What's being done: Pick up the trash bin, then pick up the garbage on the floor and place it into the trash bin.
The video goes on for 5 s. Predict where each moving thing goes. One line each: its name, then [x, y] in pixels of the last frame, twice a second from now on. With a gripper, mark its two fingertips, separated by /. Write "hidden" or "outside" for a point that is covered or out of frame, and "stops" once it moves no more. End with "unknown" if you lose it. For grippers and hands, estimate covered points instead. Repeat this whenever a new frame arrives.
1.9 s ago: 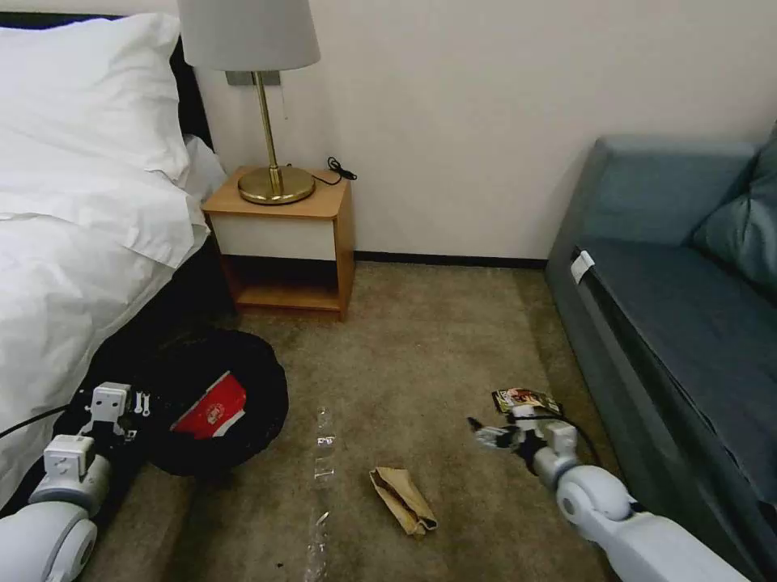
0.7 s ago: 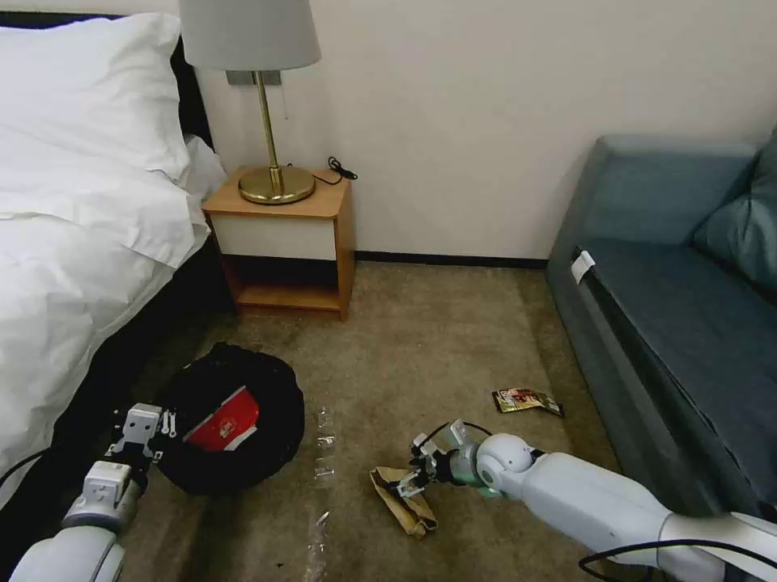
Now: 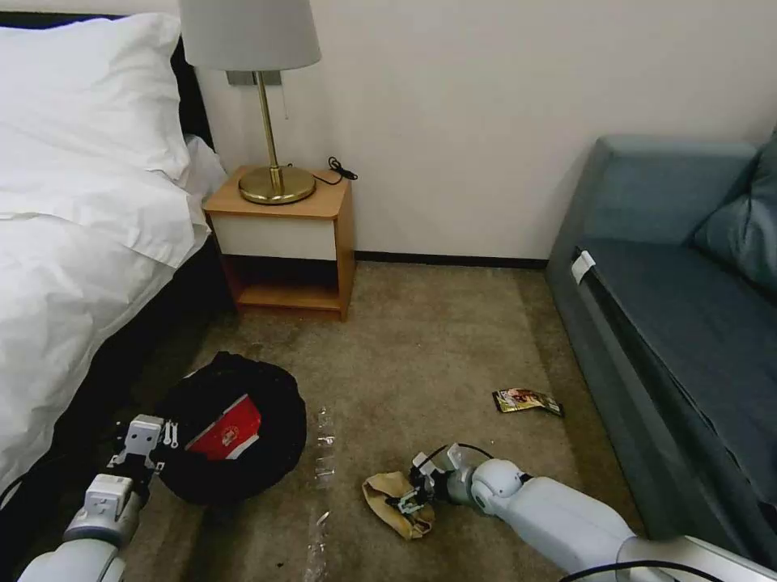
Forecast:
trash bin with black liner: [231, 428] [233, 426] [231, 427] [253, 416] [274, 406] [295, 393] [283, 388] [282, 394] [263, 394] [256, 400] [259, 408]
brown paper bag: [398, 504] [401, 500] [403, 496] [392, 434] [381, 372] [289, 358] [253, 390] [278, 403] [252, 397] [246, 403] [248, 408]
red and white package: [226, 428] [228, 427] [226, 427] [250, 420] [274, 412] [293, 400] [287, 400] [289, 394] [272, 398] [266, 403] [269, 408]
robot's left gripper: [172, 401]/[175, 401] [175, 399]/[177, 400] [170, 401]/[173, 402] [188, 394]/[190, 394] [219, 383]/[220, 384] [242, 365]/[244, 365] [238, 366]/[239, 367] [232, 372]/[234, 372] [202, 370]/[204, 370] [212, 388]/[214, 388] [201, 386]/[203, 386]
robot's right gripper: [412, 478]/[388, 504] [406, 481]/[391, 497] [400, 485]/[398, 486] [399, 426]/[399, 426] [376, 367]/[376, 367] [281, 348]/[281, 348] [258, 373]/[247, 382] [279, 372]/[250, 395] [381, 349]/[351, 372] [495, 375]/[468, 396] [517, 387]/[489, 407]

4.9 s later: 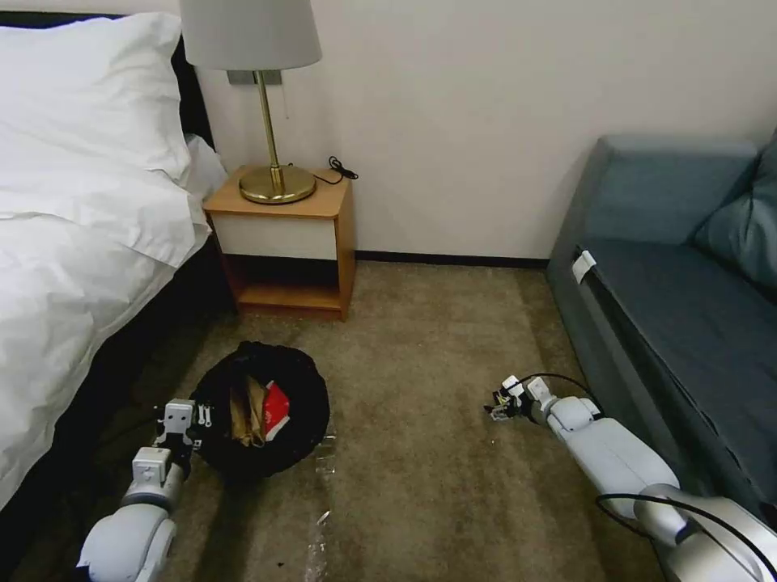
trash bin with black liner: [260, 410] [257, 401] [253, 395] [248, 391] [258, 385] [274, 381] [262, 386] [258, 388] stops
brown paper bag: [248, 410] [248, 401] [245, 395] [242, 390] [252, 383] [267, 380] [252, 385] [248, 388] stops
red and white package: [268, 410] [269, 401] [267, 394] [264, 388] [274, 383] [288, 380] [274, 386] stops
robot's left gripper: [205, 389]/[207, 389] [198, 379]/[200, 379] [198, 373]/[200, 374] [187, 367]/[189, 367] [189, 366]/[191, 366] [217, 359]/[219, 359] [200, 368]/[202, 368] [193, 365]/[195, 366] [201, 368]/[203, 368] stops
robot's right gripper: [512, 387]/[485, 408] [529, 388]/[499, 405] [523, 397]/[492, 410] [526, 403]/[494, 414] [529, 404]/[496, 414] [527, 392]/[494, 404] [530, 371]/[496, 382] [557, 367]/[520, 378] [568, 380]/[529, 390] [566, 387]/[527, 396] [563, 390]/[525, 399]

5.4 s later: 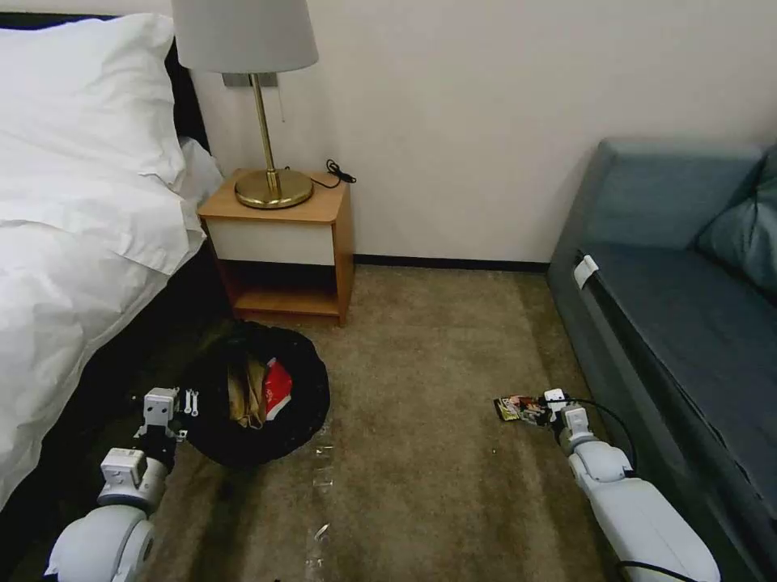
trash bin with black liner: [254, 393] [253, 393] [253, 393] [253, 393] [253, 392] [255, 390] [249, 394] [237, 400] [229, 399] [222, 394] [212, 389]
brown paper bag: [246, 392] [245, 392] [246, 392] [246, 392] [246, 391] [249, 389] [247, 391] [239, 394] [232, 391] [229, 387] [223, 381]
colorful snack wrapper: [529, 410] [532, 415] [534, 421] [536, 428] [537, 434] [539, 440] [540, 443] [540, 443] [540, 443] [538, 440] [532, 434]
red and white package: [270, 390] [268, 389] [269, 389] [269, 389] [269, 388] [272, 386] [270, 387] [262, 389] [256, 384] [253, 378] [249, 372]
robot's left gripper: [195, 370]/[197, 371] [193, 370]/[195, 370] [194, 369]/[196, 369] [193, 371]/[195, 371] [192, 370]/[194, 370] [196, 368]/[198, 369] [189, 373]/[191, 373] [176, 386]/[178, 386] [156, 388]/[158, 388] [152, 374]/[154, 374] [139, 371]/[141, 371]
robot's right gripper: [559, 394]/[521, 402] [556, 396]/[518, 404] [555, 396]/[517, 404] [554, 400]/[517, 408] [551, 402]/[513, 410] [565, 404]/[526, 414] [579, 429]/[544, 450] [592, 444]/[564, 473] [579, 440]/[556, 471] [555, 417]/[532, 445] [549, 424]/[526, 452]

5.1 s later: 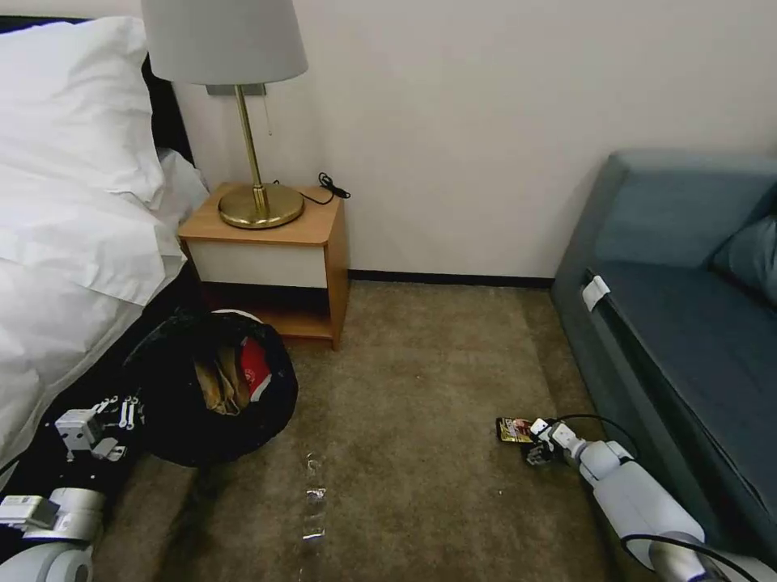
trash bin with black liner: [210, 388] [211, 392] [212, 395] [215, 397] [233, 398] [260, 395] [291, 383] [323, 371] [332, 366] [327, 365] [318, 366]
brown paper bag: [222, 380] [222, 384] [222, 388] [224, 389] [240, 390] [264, 390] [292, 380] [320, 370] [328, 366] [322, 365] [313, 367]
colorful snack wrapper: [531, 433] [528, 434] [525, 435] [535, 427] [534, 400] [512, 367] [459, 352] [405, 338] [369, 343] [346, 361] [323, 377]
red and white package: [248, 371] [247, 375] [247, 379] [249, 381] [265, 383] [288, 385] [315, 377] [341, 368] [350, 364] [346, 362] [337, 361]
robot's left gripper: [139, 371]/[141, 371] [135, 371]/[137, 371] [141, 377]/[143, 377] [146, 383]/[148, 383] [170, 382]/[171, 382] [210, 381]/[212, 381] [249, 356]/[250, 356] [278, 354]/[280, 354] [291, 355]/[292, 355] [286, 351]/[287, 351] [261, 361]/[262, 361]
robot's right gripper: [545, 425]/[523, 453] [532, 439]/[517, 458] [531, 450]/[528, 453] [545, 441]/[545, 441] [548, 404]/[547, 404] [509, 365]/[509, 365] [445, 349]/[445, 349] [398, 335]/[398, 335] [353, 355]/[353, 355] [347, 349]/[341, 361] [404, 309]/[380, 342]

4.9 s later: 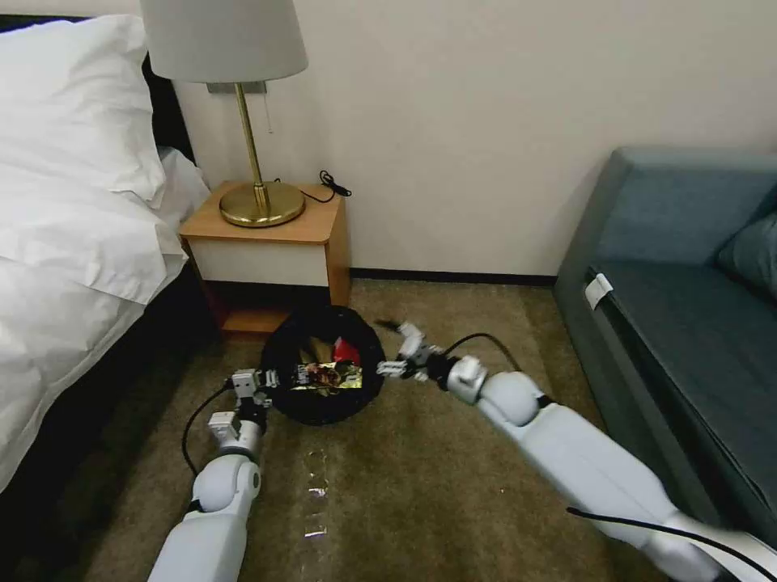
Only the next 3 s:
trash bin with black liner: [323, 365] [296, 370] [276, 383] [267, 400] [261, 403] stops
brown paper bag: [317, 365] [296, 376] [278, 397] [269, 414] [261, 418] stops
colorful snack wrapper: [327, 376] [309, 382] [294, 398] [281, 410] [272, 405] stops
red and white package: [342, 360] [318, 366] [301, 378] hidden hidden hidden hidden
robot's left gripper: [271, 356]/[273, 356] [228, 380]/[229, 379] [229, 407]/[230, 406] [216, 426]/[222, 420] [193, 425]/[225, 406] [154, 407]/[220, 397] [147, 404]/[213, 409]
robot's right gripper: [380, 323]/[362, 354] [505, 296]/[470, 328] [538, 323]/[501, 356] [541, 342]/[504, 376] [545, 344]/[505, 376] [575, 340]/[527, 356] [600, 359]/[551, 354]

